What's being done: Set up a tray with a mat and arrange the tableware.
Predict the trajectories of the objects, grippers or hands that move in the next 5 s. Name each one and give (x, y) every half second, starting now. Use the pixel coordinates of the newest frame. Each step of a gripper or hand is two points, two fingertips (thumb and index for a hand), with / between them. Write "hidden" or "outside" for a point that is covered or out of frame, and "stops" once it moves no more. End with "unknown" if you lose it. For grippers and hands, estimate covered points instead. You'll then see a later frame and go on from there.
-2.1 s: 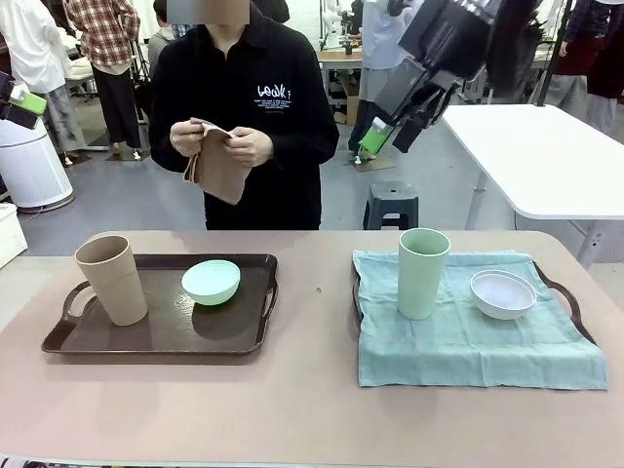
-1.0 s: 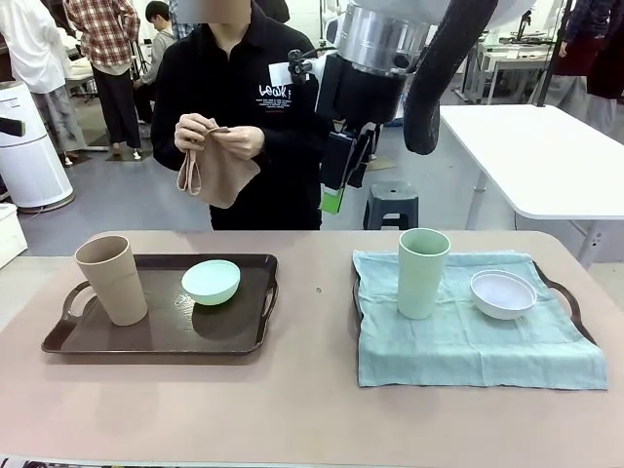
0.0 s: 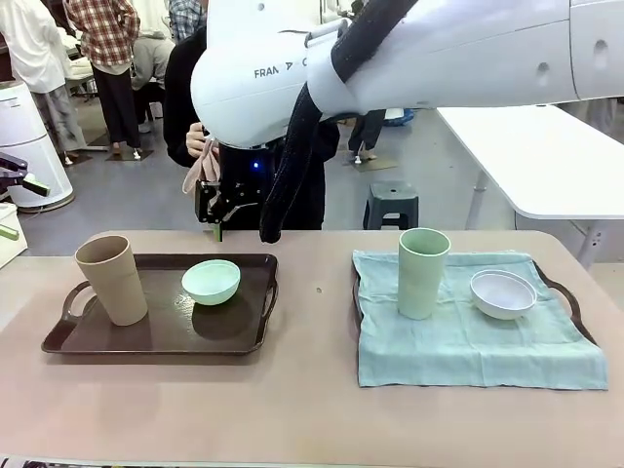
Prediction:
beige cloth mat: (215, 174) (212, 172) (211, 160) (215, 141) (222, 158) (224, 166) (226, 173) (225, 175) (223, 175) (226, 177) (232, 179)
hand on the left: (207, 137)/(213, 133) (187, 118)/(191, 112) (182, 92)/(188, 84) (191, 66)/(200, 58) (185, 105)/(189, 101) (197, 103)/(202, 97) (199, 118)/(205, 110) (203, 123)/(209, 114) (207, 126)/(214, 117) stops
hand on the right: (232, 137)/(222, 142) (252, 152)/(243, 160) (256, 152)/(247, 159) (244, 137)/(234, 141) (242, 122)/(232, 127) (261, 117)/(252, 123) (244, 115)/(234, 120) (239, 114)/(229, 119) (235, 123)/(225, 127) (243, 123)/(233, 127) (253, 121)/(244, 125)
robot's left gripper: (18, 235)/(48, 195) (18, 236)/(49, 196) (47, 252)/(74, 219) (62, 277)/(89, 248) (62, 277)/(89, 248) (68, 292)/(97, 265) (87, 290)/(112, 264) (99, 289)/(123, 263) (109, 291)/(130, 270) (119, 286)/(127, 278) (119, 286)/(126, 278)
robot's right gripper: (271, 229)/(221, 238) (275, 228)/(224, 239) (248, 238)/(201, 246) (244, 243)/(198, 251) (247, 244)/(201, 251) (256, 263)/(212, 269) (256, 274)/(212, 279) (258, 280)/(215, 285) (253, 273)/(218, 276) (242, 284)/(235, 284) (239, 279)/(235, 279)

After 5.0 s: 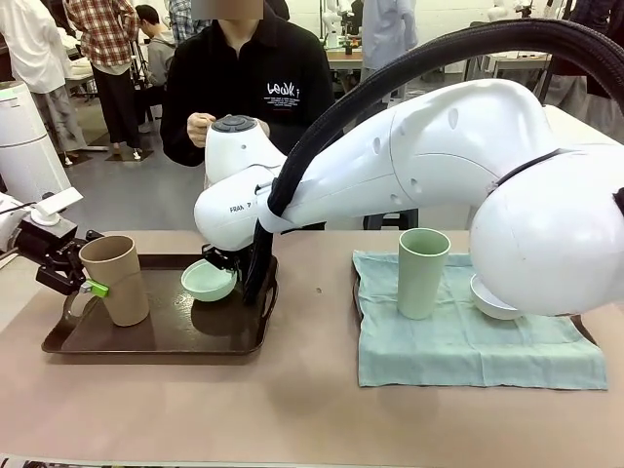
tall brown cup: (116, 280) (108, 271) (61, 208) (30, 165) (32, 168) (32, 168) (32, 168) (32, 168) (31, 168) (37, 175) (64, 208)
mint green bowl: (210, 279) (208, 267) (183, 203) (195, 189) (195, 191) (194, 188) (194, 188) (194, 188) (194, 188) (198, 198) (212, 239)
beige cloth mat: (232, 179) (234, 185) (228, 193) (204, 192) (178, 227) (163, 283) (156, 321) (160, 316) stops
hand on the left: (211, 123)/(215, 118) (186, 122)/(192, 118) (155, 122)/(154, 135) (115, 129)/(112, 144) (67, 192)/(68, 207) (32, 269)/(41, 287) (45, 291)/(29, 310) (88, 268)/(74, 279) (135, 246)/(122, 249) (191, 223)/(181, 230) (225, 214)/(220, 225)
hand on the right: (253, 121)/(244, 125) (270, 121)/(265, 129) (301, 123)/(296, 139) (285, 144)/(286, 157) (279, 213)/(274, 228) (255, 270)/(248, 287) (253, 277)/(262, 292) (266, 260)/(275, 268) (276, 238)/(282, 243) (274, 207)/(268, 216) outside
robot's left gripper: (119, 286)/(126, 278) (101, 285)/(124, 260) (57, 230)/(82, 198) (3, 177)/(28, 138) (19, 191)/(45, 155) (19, 190)/(44, 154) (19, 190)/(44, 154) (19, 190)/(44, 154) (19, 190)/(44, 154) (19, 190)/(44, 154) (68, 238)/(96, 208)
robot's right gripper: (239, 279)/(235, 279) (237, 267)/(235, 267) (220, 204)/(217, 204) (238, 184)/(235, 184) (234, 190)/(231, 190) (233, 188)/(230, 188) (233, 188)/(230, 188) (233, 188)/(230, 188) (233, 188)/(230, 188) (233, 189)/(230, 189) (249, 251)/(247, 251)

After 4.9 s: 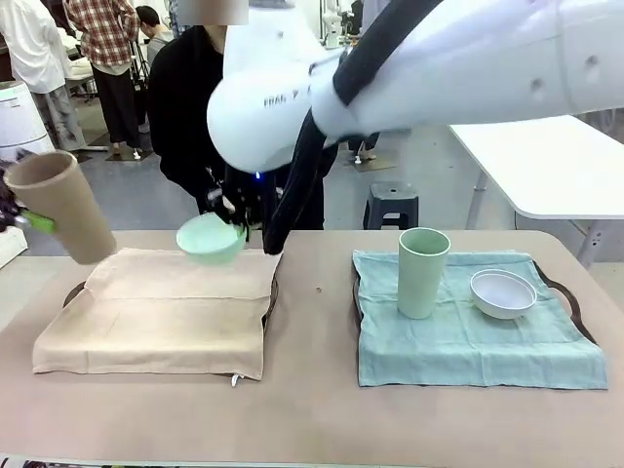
tall brown cup: (62, 207) (72, 215) (90, 239) (100, 249) (116, 258) (135, 270) (139, 273) stops
mint green bowl: (212, 238) (212, 244) (216, 254) (220, 260) (225, 275) stops
hand on the left: (224, 214)/(219, 225) (228, 210)/(223, 223) (228, 211)/(223, 224) (229, 213)/(224, 226) (235, 215)/(230, 228) (232, 224)/(226, 233) stops
robot's left gripper: (53, 225)/(81, 193) (69, 239)/(97, 209) (81, 257)/(109, 227) (93, 266)/(119, 237) (106, 276)/(130, 246) (128, 288)/(152, 256) (130, 285)/(153, 254) (126, 285)/(145, 260) (91, 292)/(107, 270) (59, 251)/(44, 234) (41, 227)/(22, 208)
robot's right gripper: (245, 237)/(242, 237) (247, 248)/(244, 248) (244, 250)/(241, 250) (248, 256)/(246, 257) (253, 270)/(251, 270) (257, 269)/(235, 276) (257, 266)/(236, 272) (259, 232)/(217, 245) (274, 219)/(230, 233) (304, 224)/(257, 236) (335, 195)/(280, 208)

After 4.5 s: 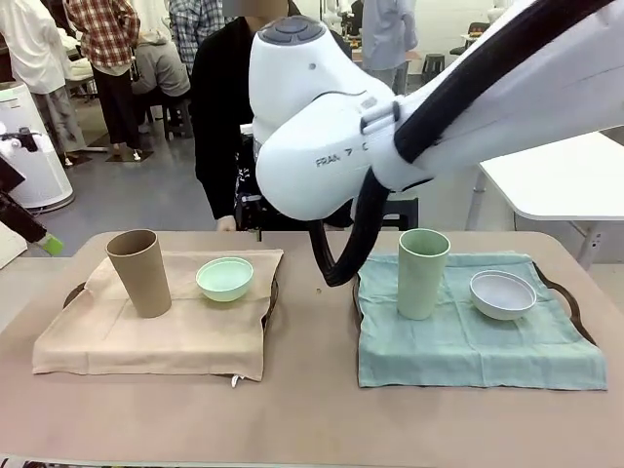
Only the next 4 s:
hand on the left: (234, 227)/(227, 235) (233, 227)/(226, 235) (232, 226)/(225, 235) (233, 226)/(226, 235) (234, 226)/(227, 235) (236, 226)/(229, 235) (241, 225)/(233, 234) (229, 228)/(222, 236) (220, 230)/(214, 237)
robot's left gripper: (59, 251)/(44, 234) (41, 227)/(22, 208) (58, 183)/(44, 166) (51, 197)/(38, 179) (53, 197)/(39, 180) (93, 185)/(91, 198) (104, 177)/(102, 198) (74, 142)/(97, 193) (55, 104)/(93, 169)
robot's right gripper: (304, 224)/(257, 236) (335, 195)/(280, 208) (358, 196)/(301, 208) (350, 189)/(292, 201) (352, 189)/(294, 200) (440, 190)/(383, 163) (467, 199)/(412, 166) (560, 156)/(550, 85) (571, 214)/(580, 140)

